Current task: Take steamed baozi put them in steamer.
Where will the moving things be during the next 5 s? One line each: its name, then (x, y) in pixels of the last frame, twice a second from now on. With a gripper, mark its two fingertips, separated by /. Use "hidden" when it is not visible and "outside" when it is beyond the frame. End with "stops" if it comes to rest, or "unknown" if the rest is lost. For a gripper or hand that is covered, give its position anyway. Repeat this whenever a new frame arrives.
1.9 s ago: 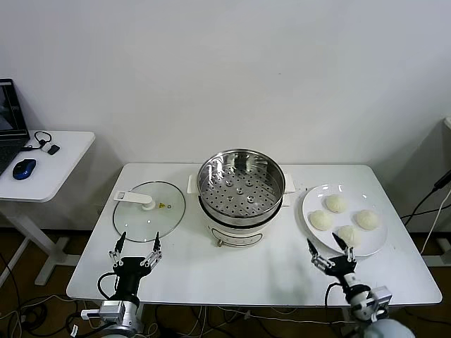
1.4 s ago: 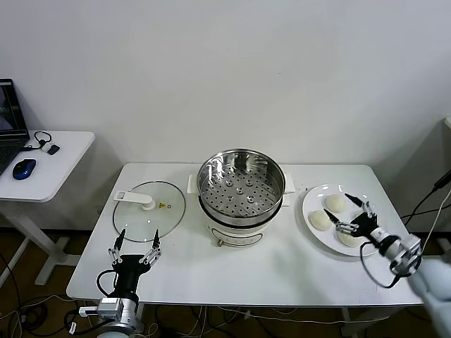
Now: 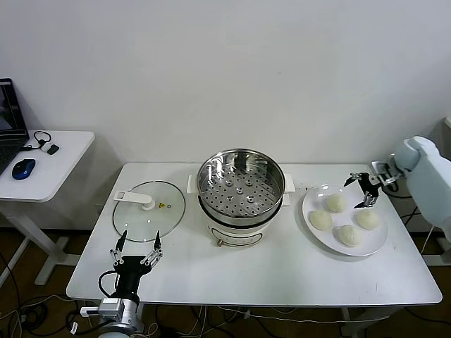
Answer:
white baozi: (336, 204) (336, 204) (336, 204) (336, 203) (335, 200) (333, 185) (314, 158) (281, 146) (253, 154) (240, 164) (240, 168)
robot's left gripper: (127, 228)/(159, 228) (125, 230)/(157, 230) (124, 232)/(157, 232) (124, 233)/(156, 233) (124, 233)/(156, 233) (124, 234)/(156, 234) (121, 234)/(154, 233) (120, 232)/(153, 231) (115, 231)/(149, 230) stops
robot's right gripper: (342, 187)/(351, 209) (334, 190)/(341, 212) (332, 193)/(338, 213) (333, 196)/(338, 213) (333, 193)/(338, 209) (330, 174)/(337, 191) (303, 144)/(314, 161) (265, 139)/(280, 153) (236, 155)/(253, 165) (231, 164)/(249, 171) (231, 166)/(250, 174)

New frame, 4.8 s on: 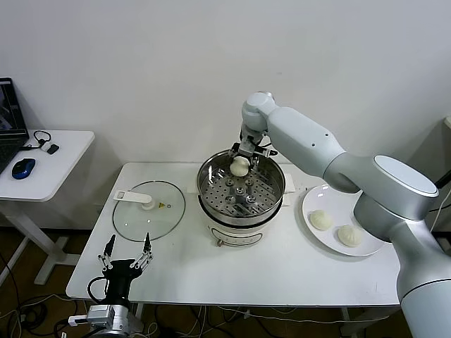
white baozi: (321, 220) (321, 220) (321, 220) (321, 220) (321, 220) (321, 220) (321, 220) (321, 220) (321, 220) (317, 210) (307, 185)
robot's left gripper: (115, 231)/(148, 230) (115, 232)/(148, 230) (115, 232)/(148, 230) (118, 232)/(151, 230) (114, 229)/(148, 227) (110, 231)/(145, 228) (108, 233)/(143, 229) stops
robot's right gripper: (232, 165)/(249, 172) (230, 166)/(253, 175) (243, 151)/(266, 163) (296, 140)/(314, 160) (336, 176)/(347, 198) (326, 196)/(334, 218) (314, 207)/(322, 228) (316, 209)/(324, 231) (316, 213)/(323, 230) (318, 210)/(325, 226) (312, 181)/(320, 198)

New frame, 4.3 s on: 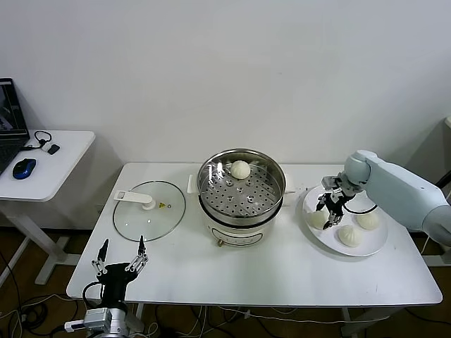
white baozi: (321, 220) (311, 195) (301, 170) (284, 152) (243, 161) (223, 177) (219, 185) (218, 189) stops
robot's right gripper: (317, 213)/(324, 230) (315, 194)/(322, 211) (307, 160)/(315, 176) (275, 143)/(282, 160) (234, 159)/(242, 175) (217, 173)/(224, 189) (214, 180)/(221, 196) (213, 179)/(223, 198) (226, 169)/(237, 189) (271, 153)/(285, 174) (332, 170)/(345, 193)

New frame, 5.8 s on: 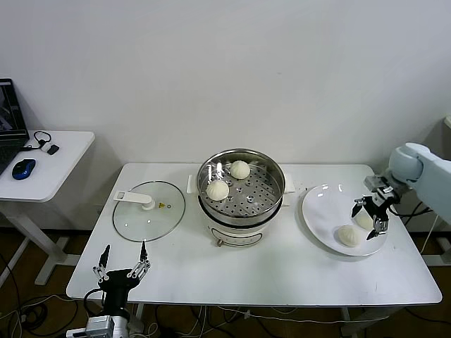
white baozi: (350, 236) (350, 236) (350, 236) (350, 236) (349, 236) (348, 231) (339, 208) (314, 178) (281, 169) (252, 180) (242, 197)
robot's right gripper: (352, 219)/(367, 242) (345, 222)/(358, 244) (342, 224)/(355, 246) (342, 225)/(355, 247) (342, 228)/(353, 247) (343, 226)/(354, 244) (334, 200)/(348, 217) (306, 166)/(324, 181) (267, 163)/(288, 174) (241, 180)/(262, 187) (232, 197)/(253, 202)

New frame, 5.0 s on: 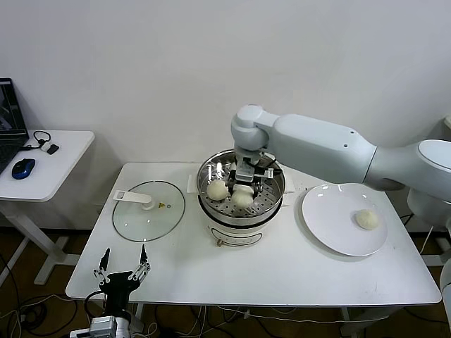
white baozi: (242, 197) (240, 206) stops
robot's left gripper: (109, 245)/(143, 241) (109, 245)/(144, 241) (110, 245)/(144, 241) (110, 244)/(144, 240) (111, 243)/(146, 239) (116, 241)/(150, 238) (117, 242)/(152, 239) (114, 243)/(149, 240) stops
robot's right gripper: (232, 197)/(253, 202) (230, 206)/(251, 209) (228, 207)/(254, 211) (233, 195)/(260, 200) (257, 162)/(281, 176) (316, 154)/(333, 176) (364, 176)/(375, 200) (375, 198)/(384, 221) (369, 209)/(378, 232) (365, 208)/(373, 231) (364, 210)/(371, 229)

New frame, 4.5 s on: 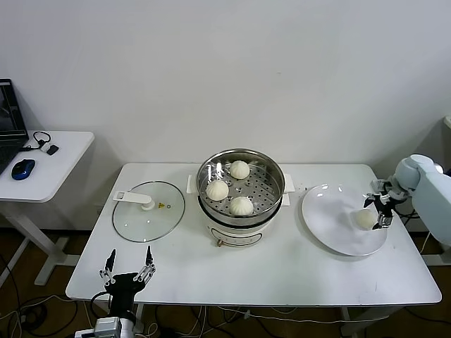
white baozi: (367, 219) (367, 218) (366, 216) (339, 193) (312, 171) (287, 162) (266, 175) (264, 182) (263, 184) stops
robot's left gripper: (115, 246)/(149, 242) (115, 246)/(149, 243) (115, 246)/(149, 243) (117, 245)/(151, 242) (123, 245)/(157, 242) (124, 244)/(158, 242) (121, 242)/(155, 239) stops
robot's right gripper: (365, 208)/(373, 231) (364, 210)/(371, 229) (365, 210)/(371, 226) (351, 188)/(356, 204) (321, 158)/(325, 175) (284, 155)/(289, 172) (265, 168)/(270, 184) (262, 176)/(268, 191) (261, 178)/(266, 193) (260, 173)/(267, 194) (261, 169)/(269, 190)

